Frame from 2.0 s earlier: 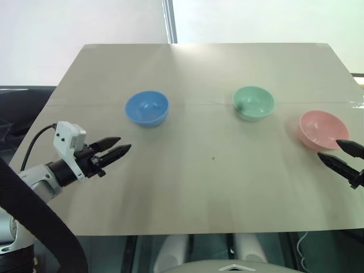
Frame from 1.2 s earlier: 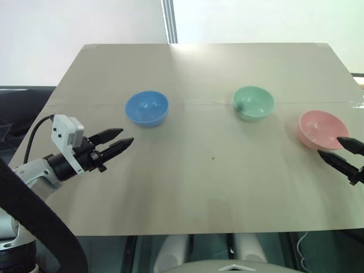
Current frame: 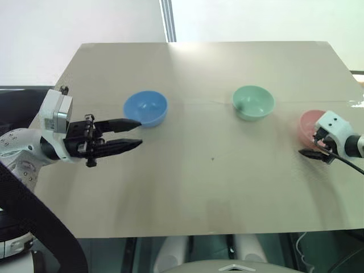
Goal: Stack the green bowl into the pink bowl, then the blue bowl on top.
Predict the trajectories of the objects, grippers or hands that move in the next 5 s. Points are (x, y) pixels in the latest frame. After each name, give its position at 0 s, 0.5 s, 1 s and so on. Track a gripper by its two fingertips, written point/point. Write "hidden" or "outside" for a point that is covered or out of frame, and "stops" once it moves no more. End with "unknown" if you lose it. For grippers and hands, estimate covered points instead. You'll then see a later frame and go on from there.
pink bowl: (323, 130) (320, 125) (284, 127) (225, 149) (213, 150) (216, 153) (215, 153) (211, 152) stops
green bowl: (254, 103) (254, 103) (249, 101) (249, 101) (249, 101) (248, 101) (248, 100) (246, 99) (242, 95) (222, 94) (213, 143)
blue bowl: (146, 109) (146, 109) (142, 109) (142, 109) (142, 109) (142, 109) (140, 109) (136, 110) stops
left gripper: (142, 123)/(143, 141) (144, 125)/(145, 142) (144, 124)/(144, 141) (144, 122)/(145, 139) (144, 122)/(145, 139) (146, 122)/(147, 139) (146, 122)/(147, 138) (146, 120)/(147, 137) (143, 118)/(145, 135) (136, 115)/(139, 131) (135, 110)/(138, 126)
right gripper: (313, 136)/(298, 151) (309, 134)/(301, 139) (280, 136)/(272, 143) (228, 163)/(222, 171) (217, 162)/(212, 174) (219, 148)/(220, 172) (240, 112)/(234, 131) (248, 110)/(242, 122) (239, 109)/(235, 117) (227, 109)/(220, 121) (224, 159)/(220, 169)

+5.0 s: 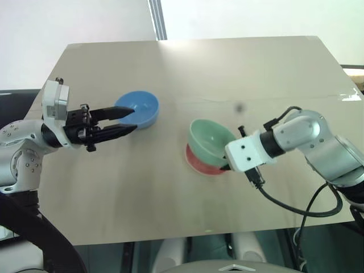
green bowl: (213, 143) (213, 150) stops
blue bowl: (136, 110) (138, 109) (140, 109) (140, 109) (139, 109) (140, 109) (140, 109) (140, 109) (147, 105) (161, 98) (174, 91)
left gripper: (135, 110)/(138, 126) (135, 109)/(138, 125) (131, 110)/(137, 124) (127, 107)/(135, 119) (131, 108)/(138, 120) (140, 106)/(145, 120) (142, 106)/(147, 125) (144, 107)/(150, 129) (151, 109)/(157, 130) (164, 109)/(169, 124) (177, 109)/(182, 118)
right gripper: (224, 159)/(220, 169) (204, 136)/(211, 165) (278, 109)/(271, 125) (297, 99)/(288, 116) (300, 96)/(290, 113) (304, 97)/(292, 115) (305, 96)/(293, 114) (305, 95)/(293, 113) (306, 96)/(294, 114) (307, 97)/(295, 116) (308, 99)/(296, 118)

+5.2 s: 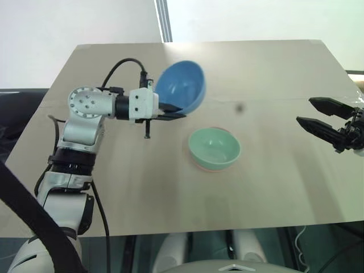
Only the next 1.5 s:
blue bowl: (180, 89) (209, 125) (216, 144) (214, 144)
left gripper: (183, 109)/(187, 116) (202, 141)/(202, 155) (197, 138)/(193, 159) (173, 116)/(176, 134)
right gripper: (309, 100)/(296, 118) (310, 98)/(297, 117) (305, 109)/(294, 130) (294, 130)/(288, 155)

